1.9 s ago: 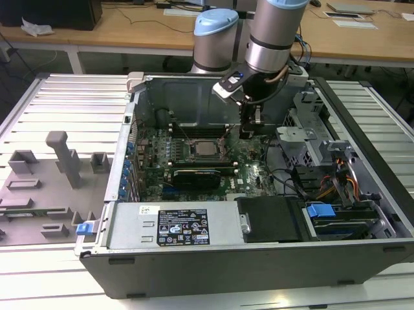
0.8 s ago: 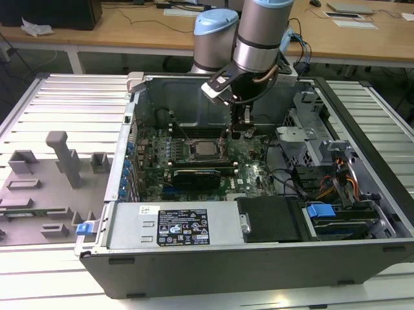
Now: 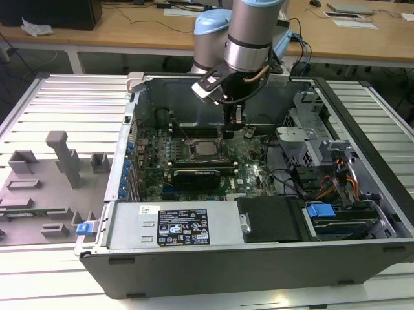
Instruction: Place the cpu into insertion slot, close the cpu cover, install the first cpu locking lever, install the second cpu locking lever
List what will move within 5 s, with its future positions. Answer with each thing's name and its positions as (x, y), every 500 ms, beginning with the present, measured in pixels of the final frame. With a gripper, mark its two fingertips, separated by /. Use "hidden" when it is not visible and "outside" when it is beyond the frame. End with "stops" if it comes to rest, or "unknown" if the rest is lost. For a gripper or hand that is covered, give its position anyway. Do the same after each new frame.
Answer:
metal cpu socket cover: (219, 138) (215, 141) (212, 144) (208, 147) stops
gripper: (227, 138)/(227, 138) (221, 138)/(221, 138) (215, 138)/(215, 138) (211, 139)/(211, 139) (209, 141)/(209, 141) (208, 144)/(208, 144) stops

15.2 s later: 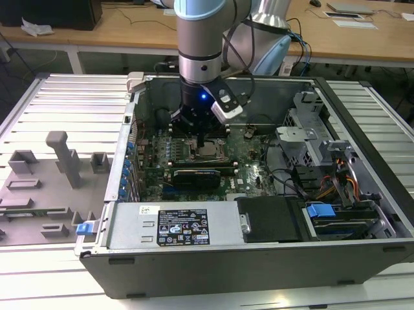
gripper: (201, 146)/(200, 146) (198, 149)/(198, 149) (197, 151)/(196, 151) (197, 151)/(197, 151) (198, 151)/(198, 151) (199, 151)/(199, 151) (199, 148)/(199, 148) (202, 146)/(201, 146) (205, 146)/(205, 147) (209, 146)/(209, 146) (209, 141)/(209, 141)

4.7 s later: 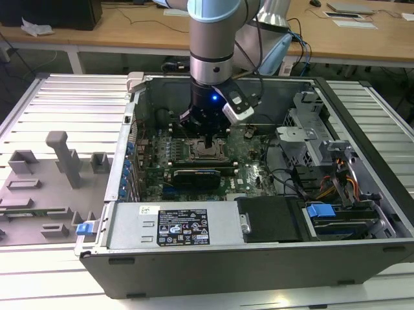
gripper: (209, 145)/(209, 145) (210, 138)/(209, 138) (210, 138)/(209, 138) (210, 137)/(209, 137) (210, 137)/(209, 137) (210, 137)/(209, 137) (210, 135)/(210, 135) (210, 132)/(210, 132) (210, 132)/(210, 132) (204, 132)/(204, 132) (197, 132)/(197, 132)

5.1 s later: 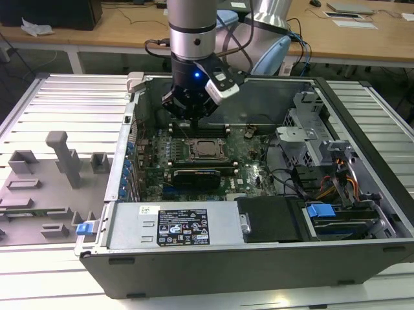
gripper: (196, 132)/(195, 132) (188, 132)/(188, 132) (183, 132)/(182, 132) (178, 132)/(178, 132) (175, 132)/(174, 132) (173, 131)/(173, 131) (172, 127)/(172, 127) stops

